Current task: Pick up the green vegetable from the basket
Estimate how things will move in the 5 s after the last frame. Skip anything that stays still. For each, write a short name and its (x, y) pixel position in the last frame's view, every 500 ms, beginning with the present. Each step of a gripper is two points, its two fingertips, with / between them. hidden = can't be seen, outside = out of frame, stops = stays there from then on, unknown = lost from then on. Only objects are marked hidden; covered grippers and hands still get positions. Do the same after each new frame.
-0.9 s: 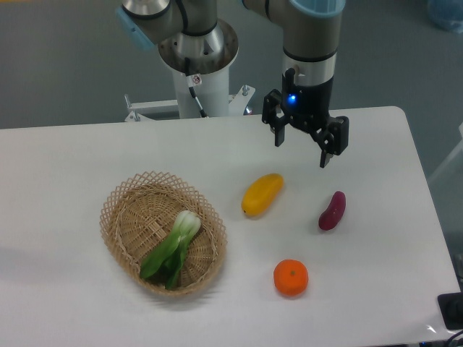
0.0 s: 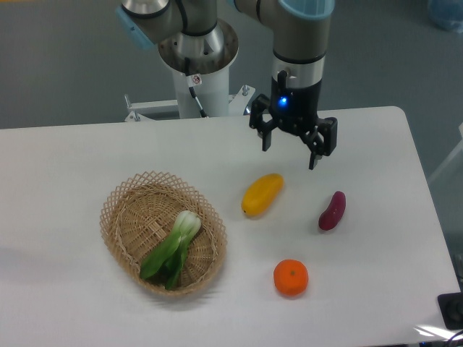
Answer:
green bok choy: (171, 250) (171, 250) (171, 250) (171, 250) (171, 250) (171, 250) (173, 250) (179, 249) (197, 240) (237, 223) (283, 200)
gripper: (311, 165)/(268, 149) (265, 182)/(220, 167) (201, 220)/(160, 203) (195, 241)/(158, 225) (196, 248)/(159, 233) (195, 250)/(159, 237) (194, 252)/(160, 240) (191, 251)/(173, 245) (203, 242)/(184, 235) (238, 228)/(224, 223) (296, 199)/(280, 192)

